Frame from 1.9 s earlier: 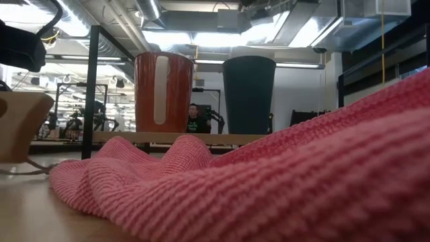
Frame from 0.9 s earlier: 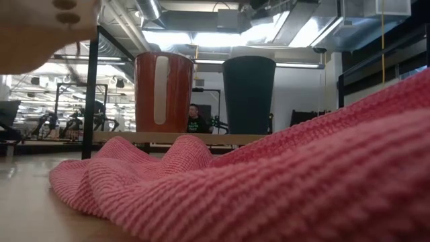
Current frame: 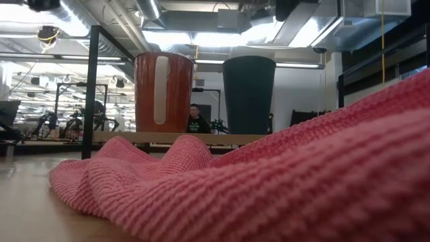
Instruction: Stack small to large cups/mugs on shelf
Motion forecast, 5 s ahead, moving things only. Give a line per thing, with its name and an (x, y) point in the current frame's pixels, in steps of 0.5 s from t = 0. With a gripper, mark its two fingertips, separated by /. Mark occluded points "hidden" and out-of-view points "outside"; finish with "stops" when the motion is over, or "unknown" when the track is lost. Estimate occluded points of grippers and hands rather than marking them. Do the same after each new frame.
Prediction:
wooden toy shoe with laces: hidden hidden hidden hidden hidden hidden hidden (261, 4) (246, 3) (226, 2) (212, 3)
robot's left gripper: outside outside outside outside outside outside outside outside (227, 8)/(227, 4) outside outside
robot's right gripper: (278, 20)/(280, 21) outside outside outside outside outside outside outside outside outside outside

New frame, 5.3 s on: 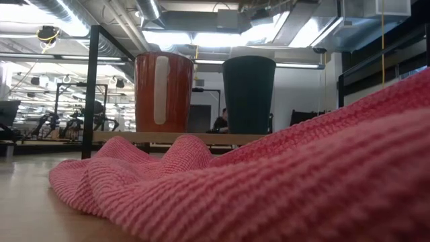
wooden toy shoe with laces: hidden hidden (224, 2) (226, 61) (229, 97) (230, 128) (233, 138) (232, 143) stops
robot's left gripper: outside outside outside (214, 68)/(215, 67) (216, 115)/(216, 114) (221, 133)/(222, 132) (225, 140)/(226, 139) (224, 145)/(227, 144) (229, 129)/(233, 127) (220, 138)/(224, 137) (223, 137)/(226, 136)
robot's right gripper: outside outside outside outside (278, 2)/(282, 4) (259, 32)/(262, 34) (267, 56)/(270, 58) (266, 67)/(269, 69) stops

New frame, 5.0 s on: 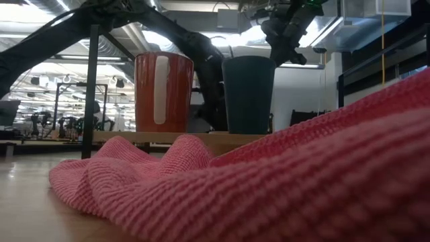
robot's left gripper: (223, 137)/(226, 136) (226, 96)/(229, 94) (203, 45)/(205, 41) (169, 60)/(172, 56) (154, 72)/(157, 68) (151, 78)/(154, 74) stops
robot's right gripper: (268, 67)/(270, 69) (268, 67)/(270, 69) (259, 62)/(260, 64) (251, 83)/(252, 85) (245, 110)/(247, 112) (256, 130)/(258, 131) (256, 129)/(258, 131) (244, 121)/(246, 123) (222, 108)/(223, 110) (232, 123)/(233, 124) (224, 132)/(226, 133)

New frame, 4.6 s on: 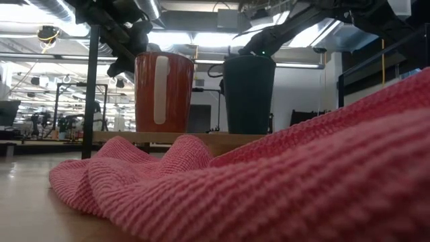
wooden toy shoe with laces: (231, 144) (231, 144) (231, 144) (231, 144) (231, 144) (231, 144) (231, 144) (231, 144) (232, 143) (234, 139) (238, 135)
robot's left gripper: (150, 79)/(153, 75) (150, 79)/(153, 75) (150, 79)/(153, 75) (150, 79)/(153, 75) (150, 79)/(153, 76) (149, 80)/(152, 76) (147, 82)/(151, 79) (143, 85)/(147, 82) stops
robot's right gripper: (231, 123)/(232, 125) (224, 132)/(225, 133) (220, 126)/(221, 127) (229, 131)/(230, 132) (231, 134)/(232, 135) (229, 134)/(233, 136) (230, 138)/(233, 139) (230, 138)/(233, 140) (230, 138)/(234, 140) (234, 139)/(235, 140) (241, 140)/(243, 141)

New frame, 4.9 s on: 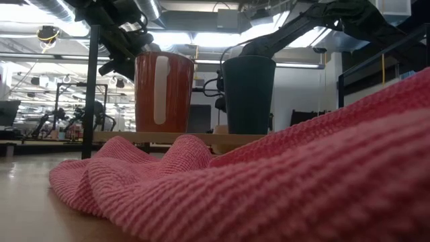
wooden toy shoe with laces: (234, 139) (253, 117) (272, 95) (278, 89) (277, 92) (275, 96) (279, 109) (286, 130) (286, 139) hidden hidden
robot's left gripper: (143, 85)/(147, 82) (142, 85)/(145, 83) (142, 85)/(145, 83) (144, 83)/(147, 82) (144, 83)/(147, 82) (144, 84)/(147, 82) (145, 84)/(148, 82) (144, 84)/(147, 82) (151, 79)/(154, 77) (164, 68)/(167, 65) (190, 74)/(192, 71)
robot's right gripper: (239, 141)/(241, 141) (252, 120)/(254, 120) (273, 96)/(275, 96) (280, 83)/(283, 82) (278, 79)/(280, 78) (280, 89)/(282, 88) (288, 106)/(290, 106) (297, 132)/(299, 132) (292, 136)/(295, 136) (295, 134)/(305, 131) (281, 81)/(291, 83)

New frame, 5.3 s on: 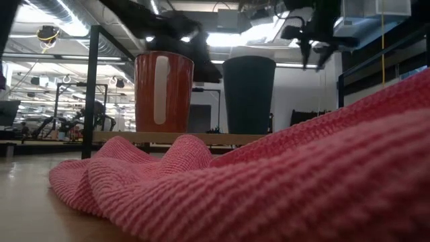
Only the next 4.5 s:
robot's left gripper: (220, 81)/(221, 78) (248, 111)/(250, 106) (258, 125)/(261, 120) stops
robot's right gripper: (303, 70)/(314, 71) (322, 91)/(323, 91) (324, 107)/(324, 107) (322, 131)/(322, 131) (305, 131)/(305, 131) (300, 122)/(300, 122) (317, 136)/(317, 136) (299, 141)/(299, 141) (309, 138)/(310, 139) (297, 119)/(303, 122)

